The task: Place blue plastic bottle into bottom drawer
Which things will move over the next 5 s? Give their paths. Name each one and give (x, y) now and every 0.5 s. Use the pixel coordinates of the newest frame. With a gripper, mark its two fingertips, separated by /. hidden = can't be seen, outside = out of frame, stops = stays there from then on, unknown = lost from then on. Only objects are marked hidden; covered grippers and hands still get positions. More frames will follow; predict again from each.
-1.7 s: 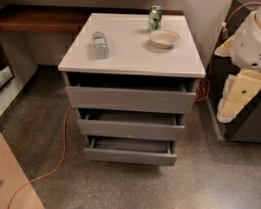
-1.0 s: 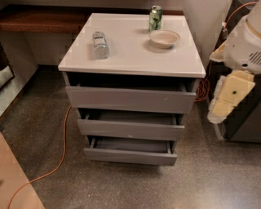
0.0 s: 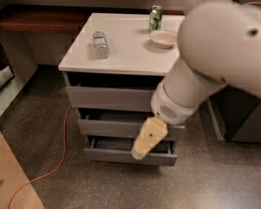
robot gripper with yellow fingers: (137, 156)/(154, 102) (143, 165)/(159, 115) (149, 164)/(162, 116) (155, 160)/(164, 112) (159, 159)/(164, 115) (160, 161)/(163, 119) (159, 163)/(162, 123) (157, 165)/(161, 127) (156, 167)/(159, 131) (156, 169)/(157, 135) (157, 170)/(157, 137)

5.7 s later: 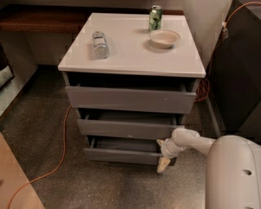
gray drawer: (131, 148) (131, 148) (131, 148) (131, 148) (131, 148) (131, 148) (130, 149) (130, 153) (129, 158) (129, 162) (128, 163)
robot gripper with yellow fingers: (159, 171)/(157, 140) (158, 171)/(156, 141) (157, 171)/(155, 142) (156, 169)/(154, 143) (155, 166)/(154, 146) (153, 163)/(153, 150) (153, 161)/(153, 152) (152, 168)/(153, 159) (152, 176)/(154, 166) (152, 183)/(154, 173) (151, 187)/(154, 176)

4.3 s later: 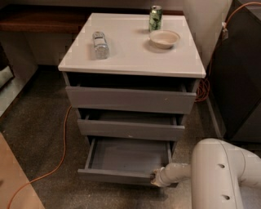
gray drawer: (129, 161) (128, 163) (128, 163) (128, 163) (128, 163) (128, 163) (128, 163) (128, 163) (128, 164) (128, 165) (128, 167)
robot gripper with yellow fingers: (152, 182)/(154, 172) (151, 186)/(154, 175) (151, 187)/(154, 176) (151, 187)/(154, 176) (151, 187)/(154, 176) (151, 187)/(154, 176) (151, 187)/(154, 176) (151, 187)/(154, 176) (150, 188)/(153, 176) (150, 190)/(152, 178) (149, 193)/(152, 181)

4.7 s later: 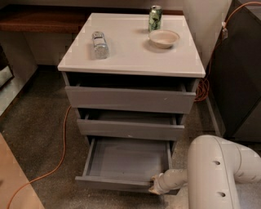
gray drawer: (128, 166) (128, 168) (128, 169) (128, 171) stops
robot gripper with yellow fingers: (149, 190)/(152, 178) (149, 194)/(152, 182) (150, 198)/(152, 186) (149, 202)/(151, 188) (147, 206)/(149, 189) (145, 207)/(146, 188) (142, 207)/(141, 186) (137, 207)/(137, 184) (128, 207)/(128, 180) (126, 206)/(125, 164) (130, 198)/(128, 151)

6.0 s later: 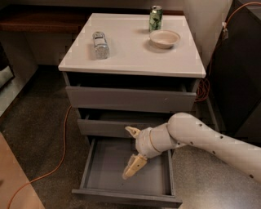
robot gripper with yellow fingers: (125, 177)/(126, 128) (118, 160)/(123, 113) (113, 146)/(120, 101) (108, 136)/(117, 94) (104, 129)/(115, 88) (99, 122)/(113, 82) (89, 111)/(106, 72) (80, 96)/(102, 60) (72, 81)/(99, 50) (72, 80)/(100, 49) (70, 72)/(105, 48)

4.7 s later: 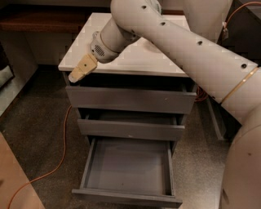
clear plastic bottle with blue label: (100, 45) (100, 45) (100, 45) (101, 45) (102, 45) (101, 45) (101, 45) (98, 46) (97, 47) (97, 57) (102, 68)
robot gripper with yellow fingers: (71, 79)/(101, 49) (70, 69)/(107, 48) (71, 63)/(112, 49) (77, 59)/(119, 48) (80, 57)/(121, 47) (80, 55)/(120, 46) (83, 54)/(115, 47) (90, 53)/(108, 49) (91, 55)/(107, 49) (95, 63)/(103, 54) (107, 74)/(110, 64)

